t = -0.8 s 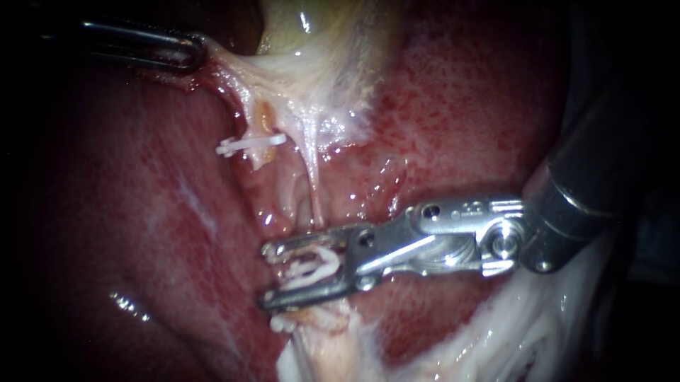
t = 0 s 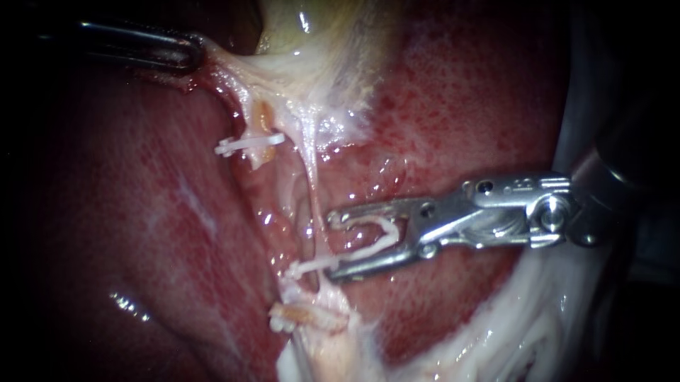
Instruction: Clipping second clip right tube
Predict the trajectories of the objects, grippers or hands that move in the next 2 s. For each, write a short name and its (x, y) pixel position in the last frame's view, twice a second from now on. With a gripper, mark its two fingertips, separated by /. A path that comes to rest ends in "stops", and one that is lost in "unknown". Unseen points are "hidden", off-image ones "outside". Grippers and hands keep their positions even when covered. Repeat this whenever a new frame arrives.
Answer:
white surgical clip: (356, 244) (340, 251) (324, 257) (313, 265) (307, 272)
right gripper: (330, 220)/(327, 275) (311, 231)/(307, 282) (291, 242)/(287, 289) (276, 254)/(274, 299) (265, 265)/(267, 308)

